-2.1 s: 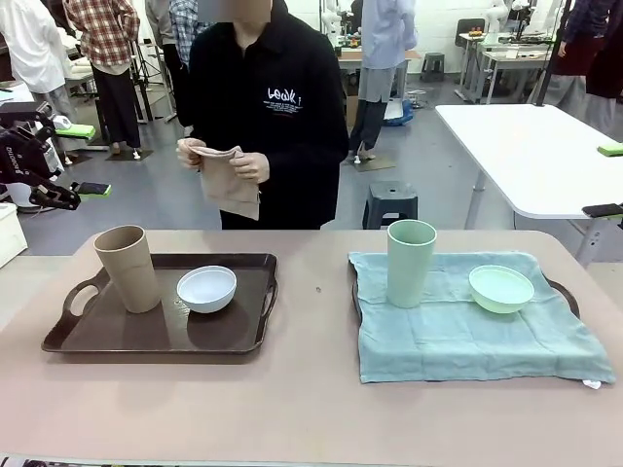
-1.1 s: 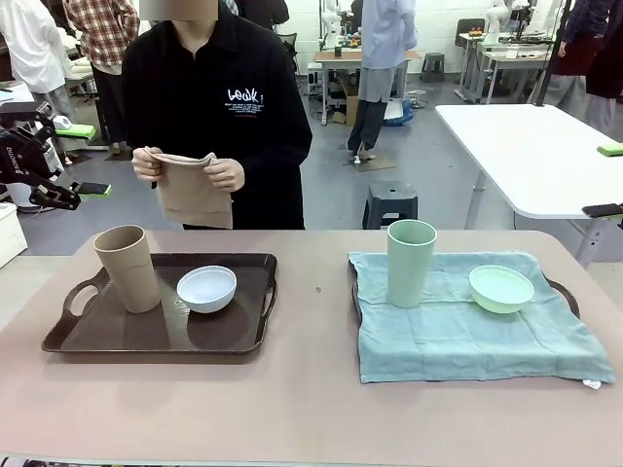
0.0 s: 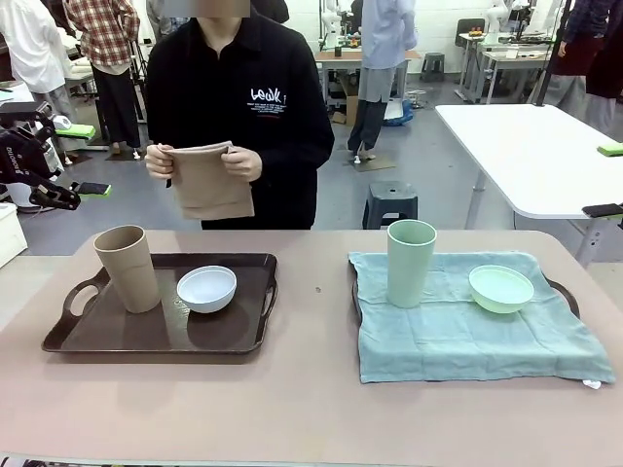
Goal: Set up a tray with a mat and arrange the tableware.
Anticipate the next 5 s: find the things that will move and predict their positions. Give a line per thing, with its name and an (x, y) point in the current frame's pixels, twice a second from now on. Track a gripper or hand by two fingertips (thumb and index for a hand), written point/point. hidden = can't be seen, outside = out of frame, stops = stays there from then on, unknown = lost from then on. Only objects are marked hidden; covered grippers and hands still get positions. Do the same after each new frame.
beige cloth mat: (211, 181) (215, 175) (219, 170) (222, 166) (224, 170) (225, 170) (223, 161) (210, 143) (212, 147) (225, 161) (228, 166)
hand on the left: (172, 148)/(170, 160) (184, 138)/(181, 152) (197, 128)/(193, 144) (206, 121)/(203, 138) (204, 125)/(208, 140) (187, 132)/(191, 144) (154, 116)/(159, 131) (147, 93)/(156, 112) (180, 99)/(185, 111) (188, 111)/(191, 121) (188, 117)/(191, 130)
hand on the right: (229, 149)/(222, 158) (218, 140)/(213, 150) (208, 131)/(203, 142) (201, 124)/(197, 136) (207, 127)/(202, 138) (251, 129)/(247, 139) (296, 136)/(289, 145) (308, 139)/(301, 147) outside outside outside
robot's left gripper: (93, 137)/(108, 189) (93, 137)/(108, 189) (51, 102)/(59, 141) (24, 86)/(18, 105) (31, 98)/(24, 104) (26, 160)/(38, 155) (32, 154)/(43, 143) (30, 199)/(70, 178) (29, 195)/(67, 175) (35, 225)/(75, 206) (34, 241)/(74, 224)
robot's right gripper: (589, 212)/(602, 154) (589, 212)/(602, 154) (538, 175)/(534, 123) (452, 132)/(428, 89) (418, 130)/(381, 98) (324, 194)/(279, 181) (326, 190)/(280, 178) (261, 240)/(216, 232) (266, 240)/(222, 233) (262, 253)/(222, 254) (253, 257)/(214, 259)

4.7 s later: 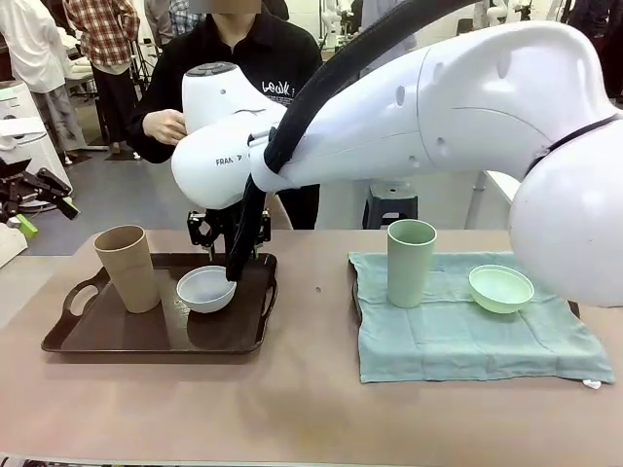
tall brown cup: (128, 269) (128, 269) (128, 269) (128, 269) (128, 268) (132, 268) (136, 268) (141, 267) (142, 267) (131, 254) (107, 228)
pale blue bowl: (206, 289) (206, 289) (206, 289) (206, 289) (206, 289) (206, 289) (206, 289) (206, 289) (208, 286) (211, 281) (210, 262)
beige cloth mat: (234, 170) (224, 163) (225, 170) (232, 175) (242, 179) (234, 174) (227, 169) (213, 146) (210, 149) (218, 175) (205, 204)
hand on the left: (185, 117)/(188, 128) (190, 118)/(194, 130) (195, 123)/(199, 136) (188, 125)/(189, 137) (163, 121)/(163, 133) (149, 110)/(153, 125) (135, 99)/(142, 118) (118, 67)/(132, 91) (115, 71)/(126, 94) (131, 114)/(137, 131) (112, 165)/(116, 179)
hand on the right: outside outside outside outside (270, 128)/(274, 138) (286, 115)/(284, 127) (302, 102)/(293, 117) (287, 69)/(283, 89) (287, 70)/(281, 87) outside outside
robot's left gripper: (36, 234)/(76, 217) (36, 239)/(76, 222) (60, 252)/(91, 234) (77, 261)/(105, 242) (80, 261)/(107, 242) (103, 271)/(125, 250) (122, 283)/(144, 262) (137, 283)/(152, 269) (136, 283)/(152, 268) (128, 278)/(149, 259) (87, 236)/(112, 214)
robot's right gripper: (256, 255)/(216, 257) (254, 257)/(214, 259) (255, 273)/(217, 276) (257, 275)/(219, 279) (256, 278)/(218, 282) (256, 281)/(219, 286) (258, 283)/(221, 287) (251, 287)/(227, 290) (239, 286)/(236, 286) (242, 284)/(239, 284) (239, 243)/(237, 243)

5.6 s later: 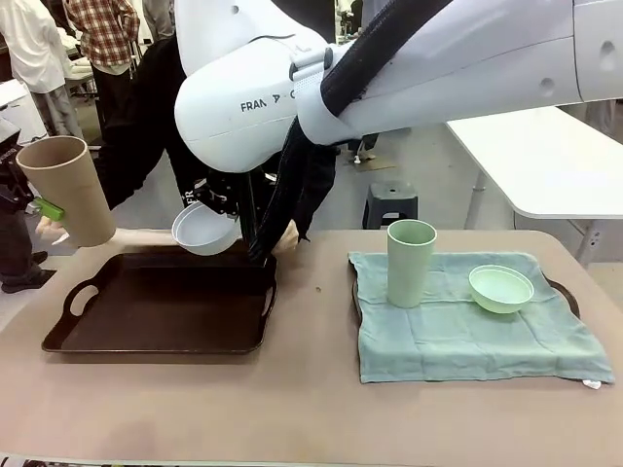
tall brown cup: (69, 191) (70, 192) (72, 193) (72, 194) (72, 194) (72, 194) (74, 197) (84, 216) (100, 236) (107, 244) (121, 258)
pale blue bowl: (205, 228) (205, 228) (205, 228) (204, 228) (204, 228) (204, 228) (206, 231) (212, 247) (216, 262) (219, 271) (217, 280)
beige cloth mat: (170, 239) (161, 268) (152, 296) (154, 315) (159, 320) stops
hand on the left: (58, 226)/(60, 238) (41, 264)/(38, 270) (24, 303)/(17, 302) (29, 308)/(22, 315) (81, 271)/(74, 283) (128, 239)/(128, 246) (161, 219)/(169, 225) (200, 208)/(198, 219) (206, 210)/(207, 221) (216, 207)/(217, 219) outside
hand on the right: (277, 239)/(275, 253) (263, 275)/(261, 287) (249, 311)/(246, 322) (252, 307)/(253, 324) (268, 268)/(273, 284) (280, 237)/(282, 248) (285, 220)/(284, 230) outside outside outside outside
robot's left gripper: (61, 215)/(87, 189) (66, 219)/(92, 193) (65, 219)/(92, 193) (65, 218)/(92, 193) (65, 218)/(92, 193) (65, 218)/(92, 193) (65, 218)/(92, 193) (70, 230)/(97, 205) (87, 254)/(112, 230) (97, 264)/(122, 242) (112, 282)/(135, 257)
robot's right gripper: (242, 225)/(240, 225) (242, 225)/(239, 226) (241, 226)/(239, 226) (241, 226)/(239, 226) (242, 226)/(239, 226) (242, 226)/(239, 226) (242, 226)/(239, 226) (245, 239)/(243, 239) (245, 258)/(243, 258) (249, 270)/(247, 270) (245, 280)/(243, 280)

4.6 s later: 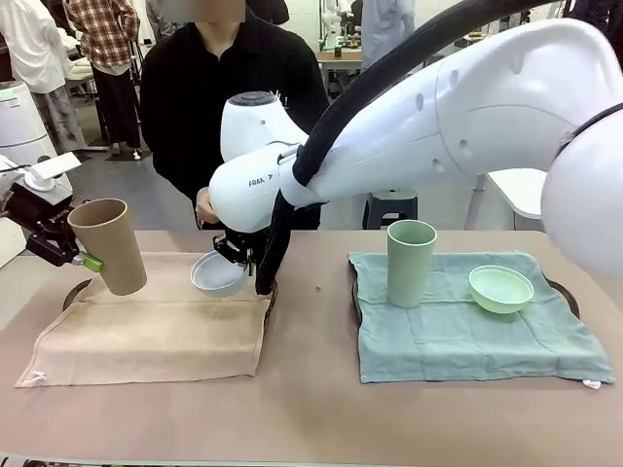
tall brown cup: (109, 246) (124, 261) (129, 264) (125, 267) (120, 270) (115, 272) stops
robot's left gripper: (101, 268)/(126, 245) (115, 283)/(137, 258) (119, 282)/(141, 255) (116, 279)/(138, 253) (85, 286)/(109, 264) (50, 252)/(70, 227) (92, 211)/(77, 195) (125, 217)/(103, 209) (122, 217)/(99, 208) (123, 217)/(100, 208) (142, 196)/(128, 204)
robot's right gripper: (249, 273)/(247, 273) (244, 281)/(242, 281) (260, 278)/(228, 281) (256, 267)/(233, 270) (255, 245)/(232, 248) (266, 237)/(241, 242) (283, 228)/(256, 229) (307, 220)/(277, 220) (303, 220)/(274, 220) (303, 220)/(274, 220) (391, 179)/(363, 161)

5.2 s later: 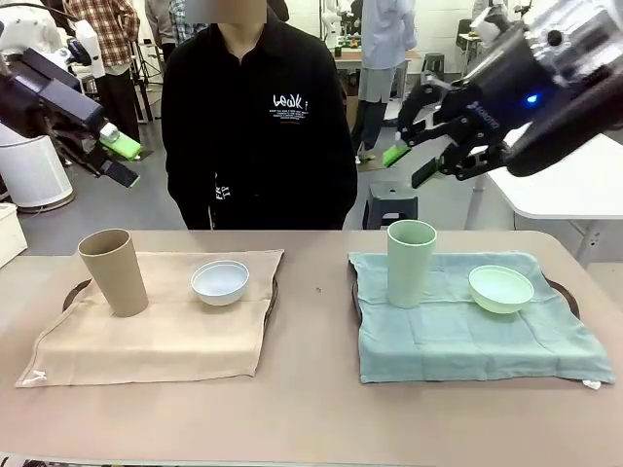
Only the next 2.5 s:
robot's left gripper: (138, 159)/(136, 184) (97, 91)/(116, 144) (93, 172)/(98, 218) (82, 157)/(91, 205) stops
robot's right gripper: (411, 183)/(385, 163) (414, 157)/(402, 127) (458, 178)/(484, 133) (428, 204)/(447, 152) (432, 217)/(428, 167) (435, 219)/(430, 169)

